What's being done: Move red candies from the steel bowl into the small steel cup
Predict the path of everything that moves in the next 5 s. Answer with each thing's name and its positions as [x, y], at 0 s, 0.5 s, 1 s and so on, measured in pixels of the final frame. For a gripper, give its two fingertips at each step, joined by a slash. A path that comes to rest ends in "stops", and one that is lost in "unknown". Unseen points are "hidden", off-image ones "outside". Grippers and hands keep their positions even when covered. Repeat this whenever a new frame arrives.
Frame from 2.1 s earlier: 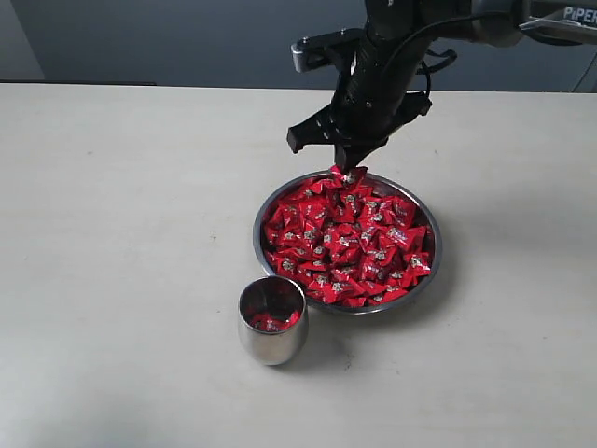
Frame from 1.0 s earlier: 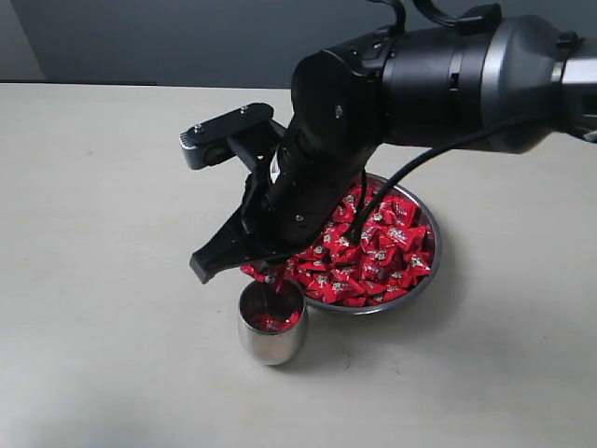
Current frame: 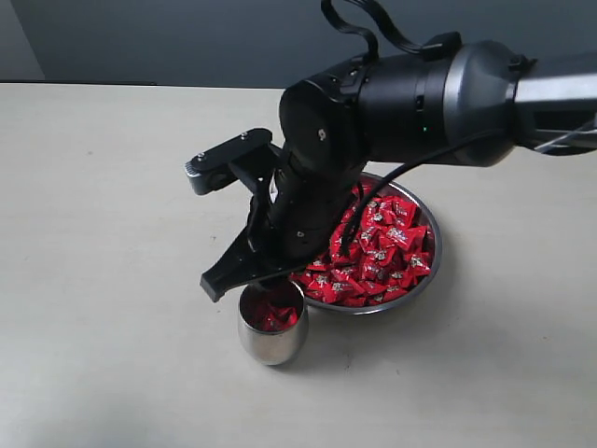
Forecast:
red wrapped candy: [381, 256] [381, 256] [381, 256] [381, 256] [380, 258] [380, 258] [381, 250] [373, 229] [320, 230] [288, 272] [281, 300]
robot's right gripper: [248, 290]/[276, 270] [312, 196]/[337, 173] [371, 207]/[397, 190] [374, 226]/[398, 210] [371, 246]/[394, 230] [377, 254]/[390, 245] [376, 239]/[389, 230] [374, 204]/[389, 195] [296, 230]/[311, 224] [255, 271]/[270, 262] [253, 286]/[269, 275]

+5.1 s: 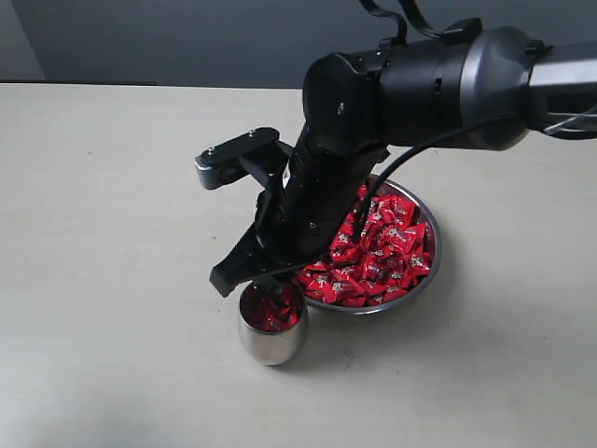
small steel cup: [272, 320] [261, 315] stops
red wrapped candy: [274, 315] [257, 314] stops
robot's right gripper: [255, 289]/[270, 279] [248, 299]/[273, 282] [237, 288]/[264, 271] [298, 217]/[321, 197] [346, 205]/[369, 188] [322, 223]/[349, 206] [319, 235]/[344, 218] [334, 242]/[349, 232] [346, 236]/[347, 235] [346, 220]/[347, 219] [338, 239]/[364, 220]

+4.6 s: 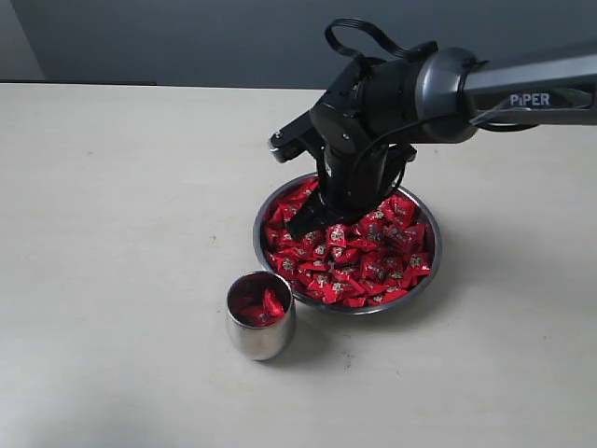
red wrapped candy: [337, 235] hidden hidden [342, 250] [341, 242] [339, 240] [338, 242] [337, 242] [336, 239] [332, 233] [325, 215]
red wrapped candy: [345, 256] [343, 262] [341, 266] [341, 264] [342, 258] [341, 253] [338, 253] [335, 254] stops
robot's right gripper: [346, 221]/[349, 219] [335, 239]/[361, 221] [342, 257]/[367, 237] [353, 246]/[363, 237] [346, 224]/[357, 216] [341, 228]/[351, 220] [339, 234]/[350, 225] [333, 235]/[351, 221] [331, 231]/[346, 219] [340, 223]/[340, 223] [340, 200]/[340, 200]

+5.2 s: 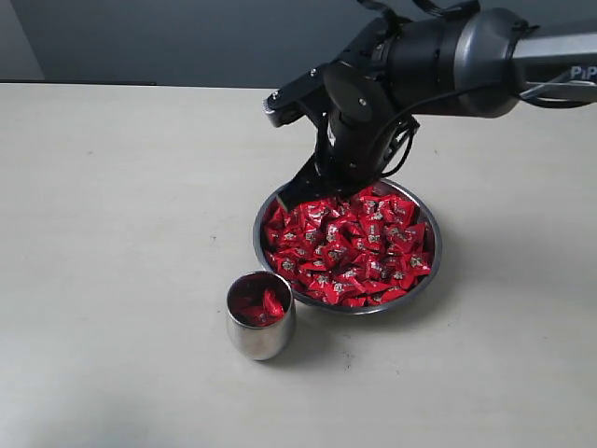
red wrapped candy: [322, 208] [292, 223] [261, 277] [249, 290] [248, 292] [250, 307] [252, 316] stops
robot's right gripper: [338, 193]/[339, 192] [292, 214]/[293, 213] [241, 257]/[241, 256] [229, 273]/[230, 273] [226, 275]/[226, 274] [219, 279]/[236, 267] [216, 270]/[241, 252] [337, 172]/[360, 159] [325, 244]/[346, 233] [316, 234]/[345, 219] [321, 253]/[348, 237]

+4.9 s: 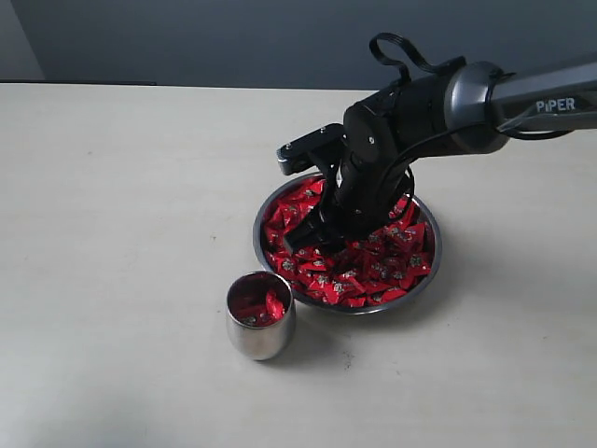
red wrapped candy: [336, 257] [336, 257] [332, 235] [305, 219] [266, 255] [251, 285] [247, 296] [253, 299] [260, 304] stops
robot's right gripper: [321, 253]/[348, 237] [331, 247]/[339, 242] [339, 239]/[339, 239] [317, 181]/[317, 181] [260, 242]/[260, 242] [254, 261]/[255, 260] [245, 277]/[245, 276] [247, 272]/[247, 271] [238, 284]/[261, 262] [313, 175]/[335, 154] [351, 206]/[377, 195]

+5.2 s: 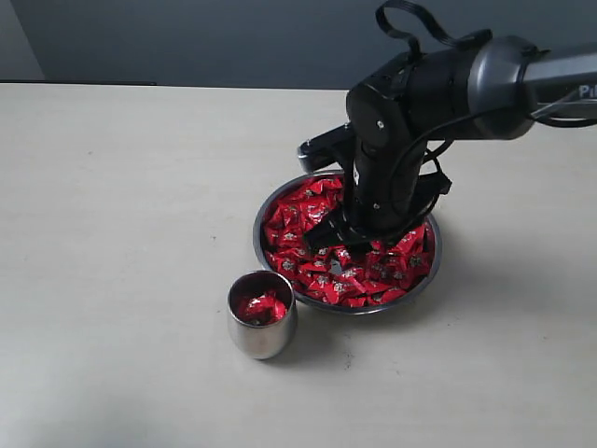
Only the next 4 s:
red wrapped candy: [375, 269] [375, 269] [373, 268] [368, 265] [345, 260] [319, 255] [296, 256] [279, 269] [262, 282]
robot's right gripper: [353, 259]/[384, 242] [354, 272]/[384, 255] [360, 269]/[380, 258] [373, 259]/[374, 259] [372, 240]/[372, 240] [360, 214]/[361, 213] [291, 244]/[291, 244] [250, 256]/[250, 255] [251, 269]/[251, 269]

